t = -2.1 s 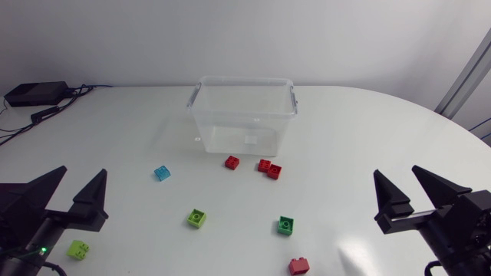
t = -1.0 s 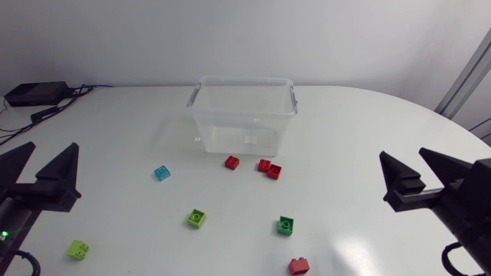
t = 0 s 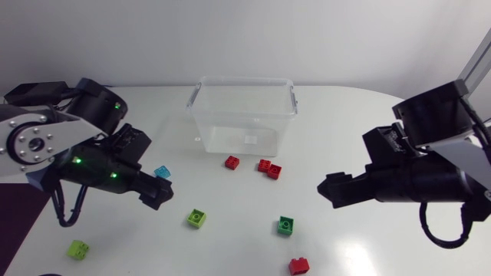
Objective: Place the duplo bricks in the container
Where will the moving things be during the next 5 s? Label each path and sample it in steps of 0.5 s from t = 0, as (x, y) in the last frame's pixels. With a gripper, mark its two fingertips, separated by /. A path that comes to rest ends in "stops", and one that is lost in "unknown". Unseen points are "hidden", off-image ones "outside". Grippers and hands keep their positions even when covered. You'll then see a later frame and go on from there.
lime green duplo brick: (196, 219) (196, 219) (196, 219) (196, 219) (196, 219) hidden (199, 144) (205, 125) (215, 104) (222, 132) (223, 140)
red duplo brick: (298, 266) (298, 266) (298, 266) (298, 266) (299, 266) (300, 266) hidden hidden hidden (297, 138) (291, 121)
robot's left gripper: (144, 188)/(172, 203) (172, 213)/(197, 232) (182, 218)/(204, 234) (190, 224)/(199, 230) (191, 201)/(201, 206) (190, 169)/(200, 173) (193, 145)/(204, 149) (200, 118)/(211, 122) (213, 100)/(223, 103) (202, 98)/(228, 104) (138, 106)/(170, 113)
robot's right gripper: (317, 191)/(351, 184) (300, 221)/(332, 211) (290, 238)/(321, 223) (289, 251)/(319, 233) (288, 267)/(315, 245) (289, 274)/(314, 254) (295, 273)/(310, 259) (298, 260)/(309, 251) (298, 214)/(310, 207) (295, 158)/(308, 153) (286, 118)/(299, 115)

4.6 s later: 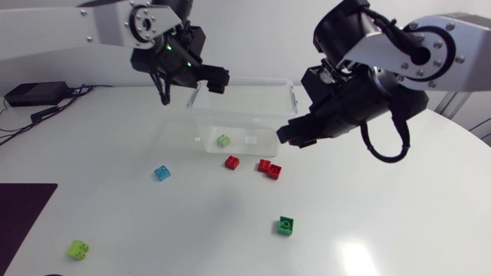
red duplo brick: (297, 138) (289, 116) (281, 101) (273, 113) (265, 124) (260, 131) stops
translucent blue duplo brick: (162, 173) (162, 173) (162, 173) hidden hidden hidden (166, 161) (174, 117) (195, 83) (216, 85) (220, 130)
robot's left gripper: (196, 90)/(224, 96) (135, 121)/(166, 129) (133, 143)/(162, 153) (145, 157)/(170, 167) (151, 173)/(173, 185) (161, 177)/(170, 183) (161, 169)/(167, 174) (167, 125)/(175, 130) (191, 91)/(200, 95) (211, 92)/(219, 96) (210, 96)/(223, 102)
robot's right gripper: (293, 144)/(306, 140) (285, 114)/(298, 111) (280, 103)/(292, 100) (270, 99)/(291, 95) (268, 103)/(301, 94) (276, 172)/(308, 156) (276, 209)/(299, 183) (279, 237)/(296, 207) (276, 244)/(290, 213) (281, 244)/(293, 214) (285, 237)/(292, 220)

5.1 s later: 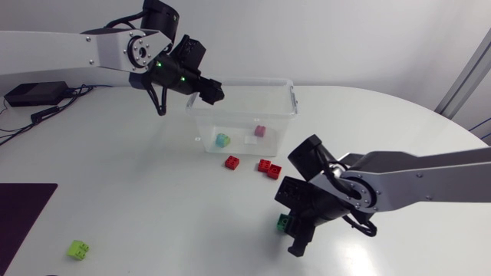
lime green duplo brick: (225, 140) (227, 136) (230, 132) (232, 128) stops
dark green duplo brick: (285, 223) (283, 179) (281, 134) (278, 97) (275, 97) (271, 107) (258, 136) (248, 138) stops
robot's left gripper: (207, 94)/(224, 102) (181, 78)/(208, 89) (142, 154)/(168, 174) (134, 208)/(157, 234) (128, 239)/(150, 269) (129, 259)/outside outside outside outside outside (161, 209)/(170, 216)
robot's right gripper: (286, 232)/(292, 218) (290, 194)/(296, 183) (283, 138)/(292, 130) (278, 103)/(288, 97) (275, 101)/(285, 96) (272, 102)/(282, 96) (266, 103)/(289, 91) (266, 103)/(291, 91) (267, 102)/(293, 90) (274, 101)/(302, 87) (279, 120)/(309, 101)

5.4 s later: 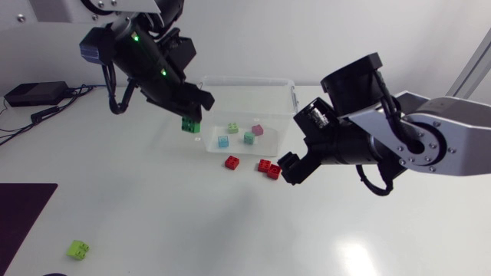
dark green duplo brick: (191, 124) (205, 76) (216, 98) (223, 129) (228, 131) stops
red duplo brick: (274, 172) (274, 172) (274, 172) (274, 172) (274, 172) (277, 167) (284, 153) (292, 135) (288, 105) (276, 93) (268, 116)
red duplo brick: (232, 163) (232, 163) (232, 163) (232, 163) (232, 163) (232, 163) (232, 163) (232, 163) (232, 163) (232, 163) (220, 145)
robot's left gripper: (187, 121)/(198, 125) (202, 74)/(212, 76) (211, 80)/(225, 82) (202, 68)/(227, 71) (187, 112)/(213, 120) (200, 153)/(223, 164) (208, 165)/(230, 178) (214, 173)/(234, 186) (217, 167)/(237, 178) (225, 162)/(239, 169) (220, 166)/(228, 171)
robot's right gripper: (279, 165)/(307, 142) (278, 187)/(302, 167) (276, 194)/(298, 177) (272, 184)/(293, 168) (269, 182)/(288, 166) (274, 178)/(282, 171) (286, 156)/(294, 149) (288, 143)/(298, 136) (285, 113)/(295, 107) (274, 100)/(284, 95) (266, 89)/(279, 84)

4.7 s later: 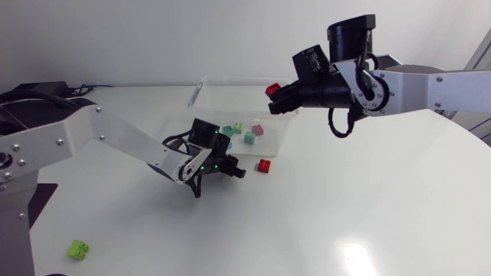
red duplo brick: (274, 91) (264, 133) (246, 130) (246, 130) (246, 130) (246, 130) (246, 130) (246, 130) hidden hidden (246, 130)
red duplo brick: (232, 161) (213, 135) (206, 81) (208, 108) (211, 135) (211, 140) stops
red duplo brick: (264, 166) (264, 166) (264, 166) (264, 166) (264, 166) (264, 166) (264, 166) (264, 166) hidden hidden (279, 129)
robot's left gripper: (228, 164)/(236, 168) (209, 139)/(218, 144) (204, 85)/(214, 88) (215, 83)/(224, 85) (206, 81)/(230, 87) (196, 85)/(223, 91) (195, 88)/(222, 94) (195, 92)/(222, 99) (192, 90)/(219, 97) stops
robot's right gripper: (271, 98)/(281, 93) (261, 91)/(282, 83) (268, 104)/(295, 92) (273, 157)/(300, 141) (265, 175)/(291, 161) (252, 176)/(279, 166) (252, 175)/(280, 169) (254, 170)/(280, 166) (256, 169)/(278, 166) (262, 168)/(273, 167) (274, 159)/(285, 158)

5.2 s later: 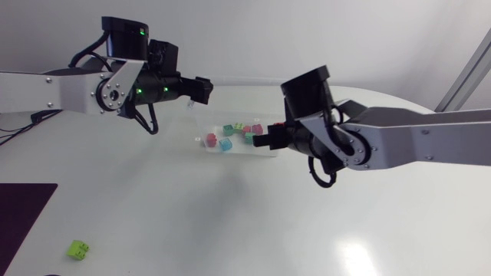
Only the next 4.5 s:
red duplo brick: (279, 129) hidden (275, 134) (265, 139) stops
robot's left gripper: (186, 86)/(214, 93) (166, 79)/(198, 87) (142, 80)/(176, 88) (114, 79)/(152, 90) (78, 78)/(122, 91) (39, 95)/(89, 110) (11, 126)/(65, 138) (2, 140)/(58, 150) (4, 148)/(61, 157) (46, 162)/(94, 167)
robot's right gripper: (276, 135)/(288, 134) (275, 81)/(288, 81) (265, 95)/(291, 92) (283, 82)/(320, 76) (324, 76)/(369, 66) (416, 66)/(476, 61) (489, 67)/outside outside (467, 128)/outside (409, 155)/(462, 153)

